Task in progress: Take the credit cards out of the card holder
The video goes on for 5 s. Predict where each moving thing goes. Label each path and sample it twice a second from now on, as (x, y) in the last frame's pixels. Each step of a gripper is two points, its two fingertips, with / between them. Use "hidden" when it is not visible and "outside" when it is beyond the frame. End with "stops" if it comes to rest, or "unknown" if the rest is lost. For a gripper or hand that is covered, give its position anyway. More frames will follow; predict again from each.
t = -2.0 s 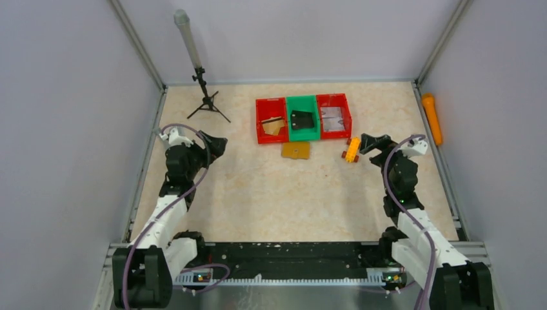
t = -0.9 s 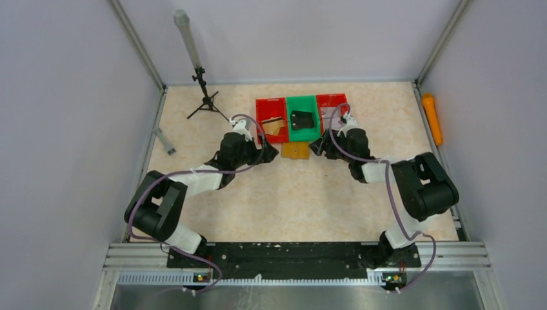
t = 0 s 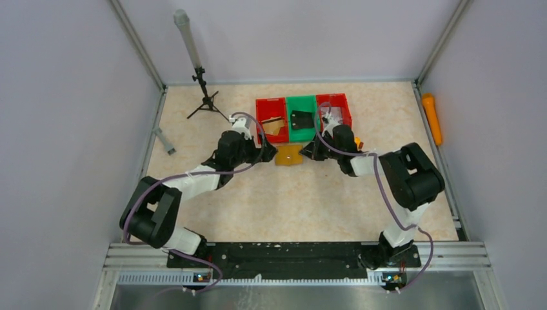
tan leather card holder: (289, 154) (286, 164) (284, 171) (285, 171) (287, 171) (290, 170) (291, 170) (291, 170) (293, 171) stops
robot's left gripper: (259, 150)/(277, 150) (261, 144)/(279, 148) (264, 152)/(282, 154) (265, 163)/(281, 164) (272, 173)/(284, 173) (281, 179)/(289, 179) (270, 168)/(284, 169) (274, 168)/(287, 169) (284, 176)/(290, 176) (288, 178)/(291, 178) (289, 176)/(291, 176)
robot's right gripper: (300, 152)/(300, 152) (296, 157)/(296, 157) (296, 161)/(305, 159) (304, 170)/(310, 168) (303, 182)/(306, 182) (302, 179)/(304, 178) (304, 173)/(308, 173) (303, 175)/(306, 175) (304, 173)/(308, 173) (302, 172)/(313, 172) (297, 174)/(311, 172)

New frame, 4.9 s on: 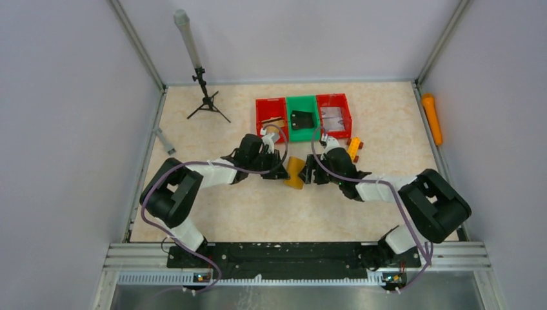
robot's right gripper: (299, 174)/(312, 173) (301, 170)/(314, 169) (298, 171)/(310, 169) (298, 170)/(308, 168) (313, 167)/(323, 167) (310, 170)/(318, 169) (306, 171)/(319, 169) (303, 174)/(316, 171) (312, 173)/(312, 173) (309, 169)/(309, 169) (305, 169)/(305, 169)

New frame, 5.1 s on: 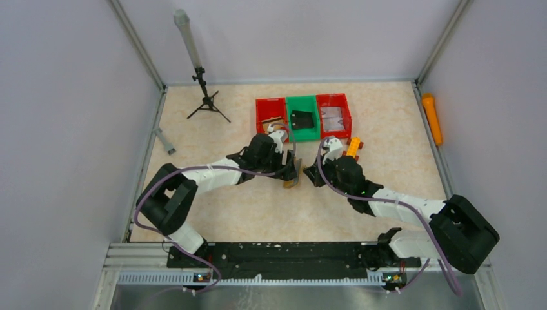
robot's left gripper: (281, 172)/(297, 176) (282, 170)/(291, 172) (279, 168)/(281, 168) (272, 171)/(290, 173) (277, 171)/(295, 174) (275, 169)/(293, 171) (272, 169)/(286, 170) stops
robot's right gripper: (305, 169)/(305, 169) (313, 168)/(313, 168) (316, 168)/(316, 168) (310, 170)/(310, 170) (303, 170)/(303, 170) (304, 170)/(304, 170) (306, 171)/(306, 171) (311, 173)/(311, 173) (305, 174)/(320, 172) stops

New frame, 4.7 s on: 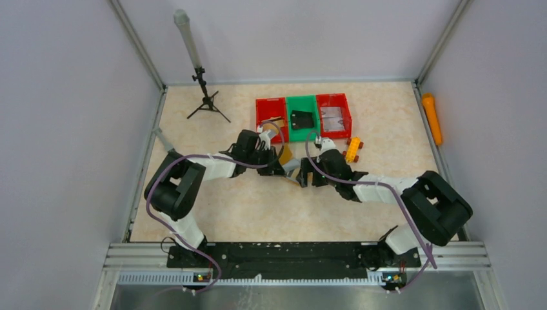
robot's left gripper: (285, 174)/(286, 174) (285, 169)/(286, 169) (283, 164)/(284, 164) (288, 166)/(289, 166) (290, 169)/(292, 170) (263, 155)/(281, 158) (259, 161)/(278, 155) (245, 157)/(266, 154) stops
robot's right gripper: (298, 177)/(317, 174) (297, 173)/(313, 172) (298, 168)/(309, 171) (298, 168)/(305, 171) (304, 165)/(309, 169) (314, 158)/(326, 167) (309, 158)/(323, 173) (305, 162)/(318, 177) (298, 155)/(312, 170) (299, 161)/(310, 173) (305, 168)/(305, 169)

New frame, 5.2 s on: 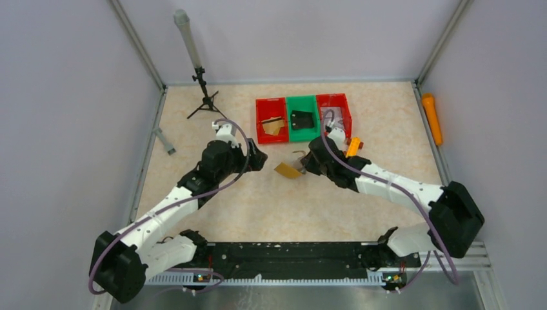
tan leather card holder: (292, 166) (302, 153) (303, 145) (303, 146) (300, 148) (302, 149) (299, 151) (296, 170) (293, 175) (291, 171) (291, 168)
robot's left gripper: (245, 157)/(266, 156) (267, 160)/(283, 159) (283, 162)/(292, 152) (286, 157)/(293, 144) (290, 150)/(297, 138) (292, 148)/(294, 145) (289, 146)/(289, 146) (289, 163)/(289, 163) (287, 166)/(287, 166) (280, 159)/(280, 159) (275, 158)/(277, 158)
robot's right gripper: (304, 161)/(304, 162) (312, 148)/(313, 148) (317, 140)/(317, 140) (314, 141)/(314, 141) (310, 145)/(311, 145) (312, 144)/(312, 144) (306, 148)/(320, 142) (305, 155)/(324, 151) (298, 170)/(311, 166) (296, 170)/(302, 167) (299, 167)/(300, 166)

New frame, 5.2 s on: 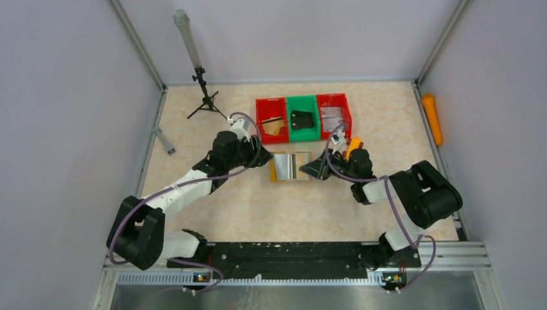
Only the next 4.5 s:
robot's left gripper: (265, 156)/(273, 156) (283, 160)/(287, 162) (288, 165)/(291, 165) (286, 165)/(289, 166) (288, 161)/(290, 162) (291, 161)/(292, 161) (291, 161)/(291, 161) (287, 159)/(287, 159) (288, 162)/(289, 162) (293, 167)/(293, 167)

